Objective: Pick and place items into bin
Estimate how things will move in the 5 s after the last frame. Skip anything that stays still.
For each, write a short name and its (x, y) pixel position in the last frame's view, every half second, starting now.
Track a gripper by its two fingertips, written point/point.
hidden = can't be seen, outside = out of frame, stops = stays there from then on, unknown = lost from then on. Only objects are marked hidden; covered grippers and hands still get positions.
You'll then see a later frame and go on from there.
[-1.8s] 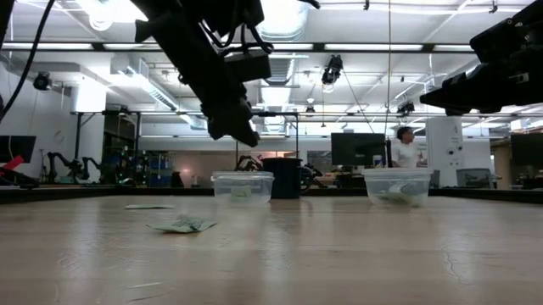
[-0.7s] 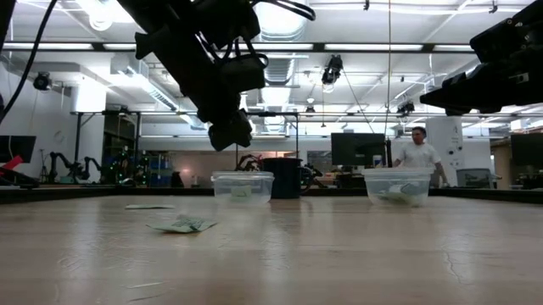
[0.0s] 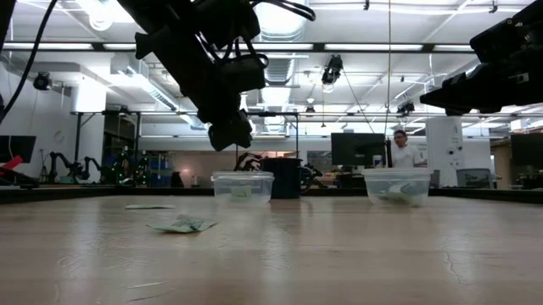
robot's left gripper: (245, 139)/(246, 140) (244, 136)/(247, 143) (243, 134)/(246, 142) (250, 126)/(249, 127) (239, 116)/(230, 111) (230, 52)/(214, 38) (206, 61)/(190, 46) (207, 94)/(192, 86) (213, 114)/(200, 108) (213, 119)/(201, 114) (214, 119)/(202, 113)

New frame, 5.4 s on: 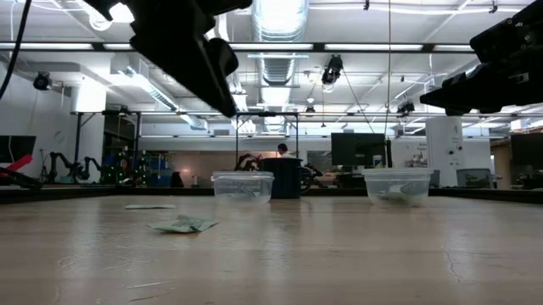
robot's left gripper: (226, 110)/(216, 104) (301, 29)/(297, 13) (302, 42)/(298, 29) (294, 70)/(292, 36) (303, 59)/(300, 29) (257, 111)/(246, 84) (219, 129)/(192, 103) (206, 154)/(171, 135) (192, 218)/(149, 231) (194, 218)/(155, 231) (183, 222)/(173, 226)

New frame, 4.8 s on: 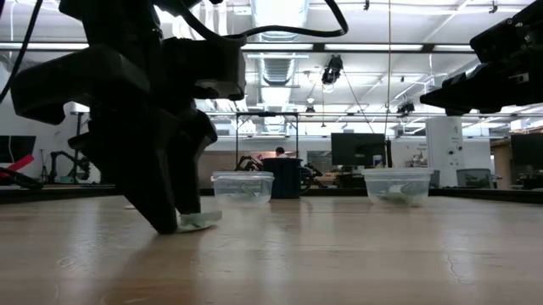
crumpled green packet: (192, 222) (191, 215) (241, 143) (276, 102) (272, 105) (252, 119) (245, 123) (245, 125) (251, 193) stops
robot's left gripper: (189, 220)/(165, 228) (177, 223)/(177, 223) (226, 164)/(226, 164) (268, 101)/(268, 101) (277, 109)/(277, 109) (244, 122)/(244, 122) (243, 126)/(244, 125) (241, 127)/(244, 127) (238, 128)/(245, 129) (242, 126)/(247, 124) (220, 120)/(223, 114)

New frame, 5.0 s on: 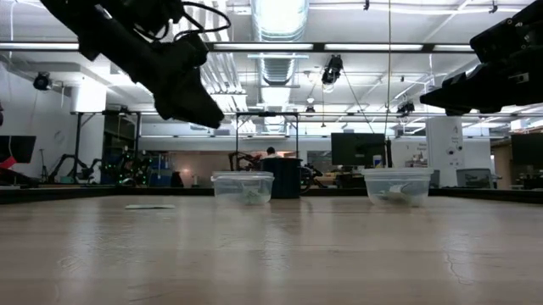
robot's left gripper: (220, 120)/(223, 114) (185, 132)/(184, 127) (169, 166)/(167, 162) (158, 201)/(155, 201) (153, 211)/(150, 212) (152, 212)/(151, 211) (151, 218)/(149, 219) (154, 225)/(152, 228) (151, 227)/(147, 233) (149, 229)/(146, 232) (151, 227)/(151, 227)

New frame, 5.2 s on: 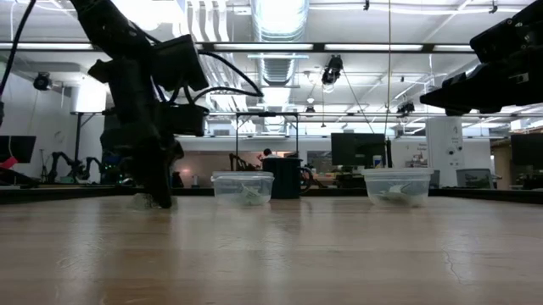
flat green packet: (153, 202) (230, 141) (235, 143) (240, 166) (242, 173) (247, 183) (251, 190) stops
robot's left gripper: (162, 216)/(162, 216) (239, 141)/(239, 141) (244, 127)/(244, 127) (251, 158)/(251, 158) (254, 157)/(254, 158) (254, 154)/(258, 161) (258, 140)/(265, 148) (263, 134)/(269, 141) (271, 132)/(271, 135) (210, 73)/(208, 72) (199, 75)/(197, 74)

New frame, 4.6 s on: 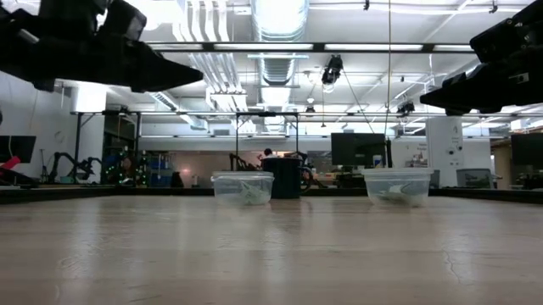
robot's left gripper: (203, 71)/(200, 70) (202, 69)/(200, 68) (202, 65)/(202, 63) (172, 38)/(169, 31) outside (130, 31)/(120, 24) (134, 41)/(126, 35) (136, 69)/(128, 67) (138, 78)/(130, 77) (140, 87)/(131, 86) (141, 92)/(132, 92)

